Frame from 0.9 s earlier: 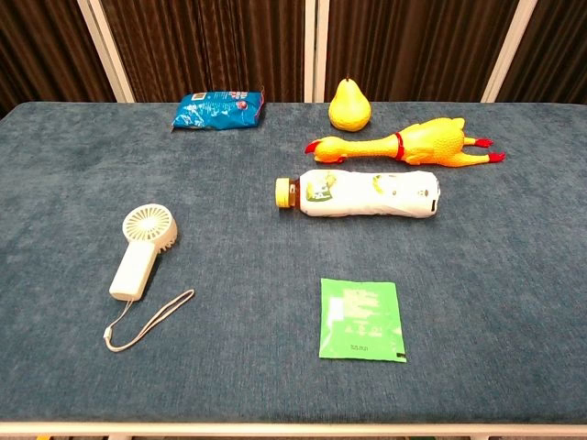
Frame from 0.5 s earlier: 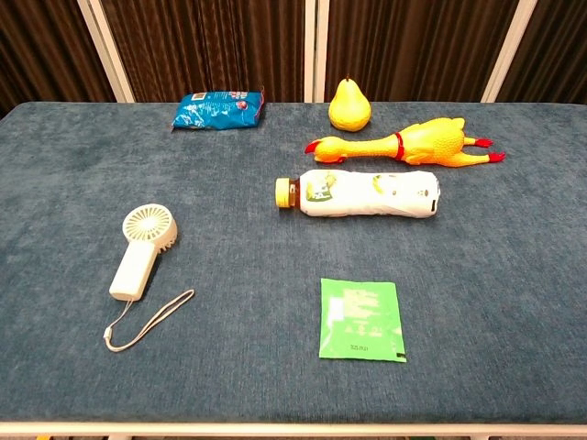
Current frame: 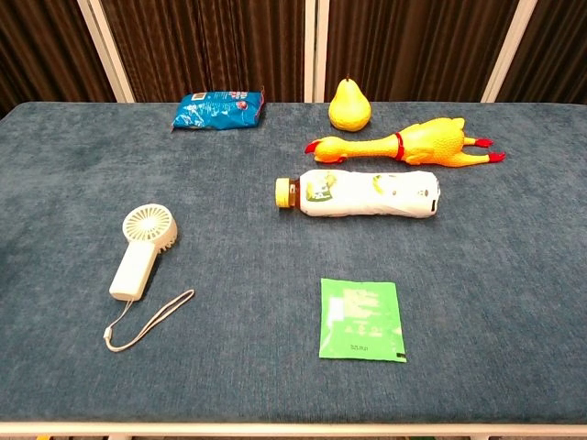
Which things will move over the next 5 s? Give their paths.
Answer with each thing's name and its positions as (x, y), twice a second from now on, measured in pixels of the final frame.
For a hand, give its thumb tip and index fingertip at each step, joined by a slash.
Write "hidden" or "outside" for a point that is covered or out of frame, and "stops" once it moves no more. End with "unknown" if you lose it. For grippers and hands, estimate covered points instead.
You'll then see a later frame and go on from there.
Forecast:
five-fingered robot hand: outside (0, 276)/(46, 229) (30, 272)/(77, 227) (58, 272)/(106, 229) (79, 274)/(127, 234) (90, 279)/(139, 241) (92, 282)/(140, 244) (94, 286)/(141, 247) (97, 290)/(143, 249) (100, 289)/(143, 247) (89, 267)/(132, 224)

